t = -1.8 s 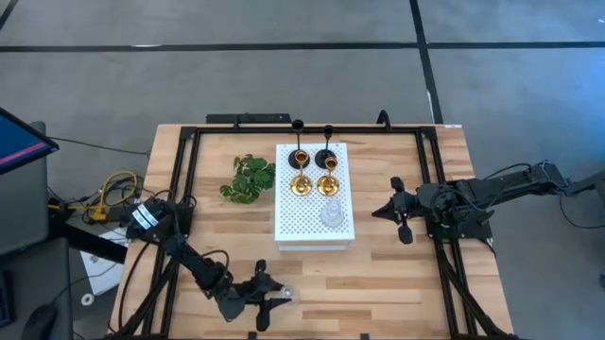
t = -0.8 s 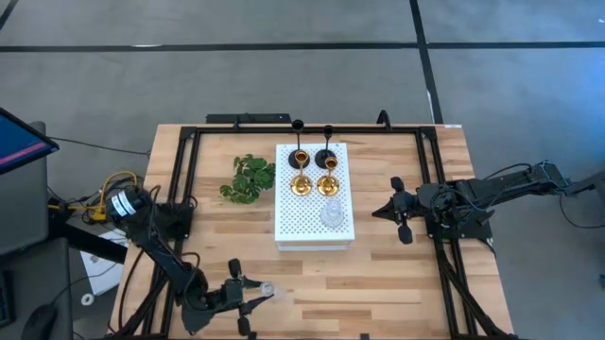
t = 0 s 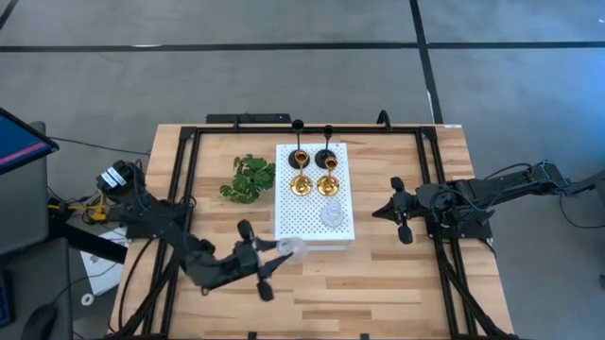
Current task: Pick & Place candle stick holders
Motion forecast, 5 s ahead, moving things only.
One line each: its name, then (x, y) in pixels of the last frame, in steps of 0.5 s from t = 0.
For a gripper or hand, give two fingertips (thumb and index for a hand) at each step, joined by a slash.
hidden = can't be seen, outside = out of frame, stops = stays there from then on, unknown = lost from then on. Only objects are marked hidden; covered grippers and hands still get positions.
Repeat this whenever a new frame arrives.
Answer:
clear glass candle holder: (292, 249) (304, 230) (307, 216) (305, 214) stops
robot's left gripper: (288, 244)/(291, 253) (304, 222)/(307, 230) (305, 208)/(309, 215) (302, 205)/(307, 212) (301, 204)/(306, 211) (302, 203)/(307, 210) (301, 203)/(307, 212) (300, 201)/(308, 214) (299, 199)/(308, 215) (291, 196)/(300, 215) (284, 215)/(289, 236)

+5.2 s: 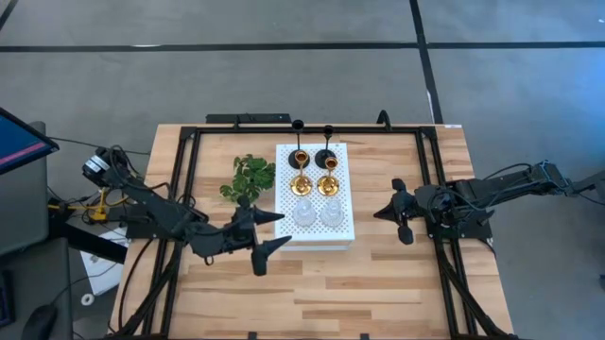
robot's left gripper: (285, 215)/(291, 236) (286, 221)/(289, 243) (278, 243)/(272, 266) (244, 238)/(235, 259) (232, 232)/(223, 252) (227, 230)/(217, 250) (227, 232)/(217, 252) (230, 239)/(219, 258) stops
robot's right gripper: (374, 216)/(374, 216) (372, 215)/(372, 215) (385, 227)/(385, 227) (403, 220)/(403, 220) (409, 220)/(409, 220) (410, 221)/(410, 221) (411, 222)/(411, 222) (396, 229)/(396, 229) (390, 233)/(390, 233) (386, 226)/(386, 226) (383, 221)/(383, 221)

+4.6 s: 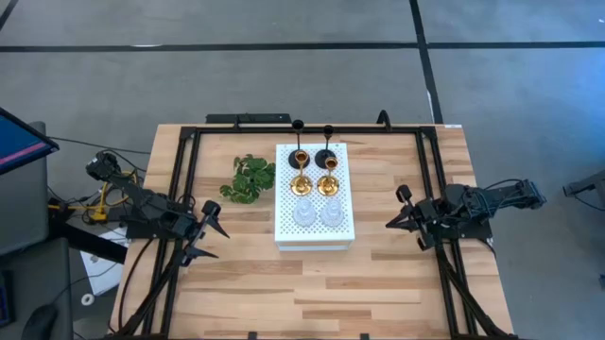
hand on the left: outside outside outside outside outside outside outside outside (12, 317)/(22, 312) (18, 328)/(36, 308) (18, 329)/(34, 314)
hand on the right: outside outside outside outside outside outside (557, 233)/(553, 240) (544, 165)/(542, 172) (478, 63)/(475, 69) (478, 22)/(475, 26) (456, 4)/(452, 8)
robot's left gripper: (229, 239)/(219, 258) (229, 238)/(219, 257) (229, 238)/(219, 257) (226, 251)/(213, 268) (236, 232)/(227, 250) (239, 227)/(230, 245) (242, 230)/(234, 246) stops

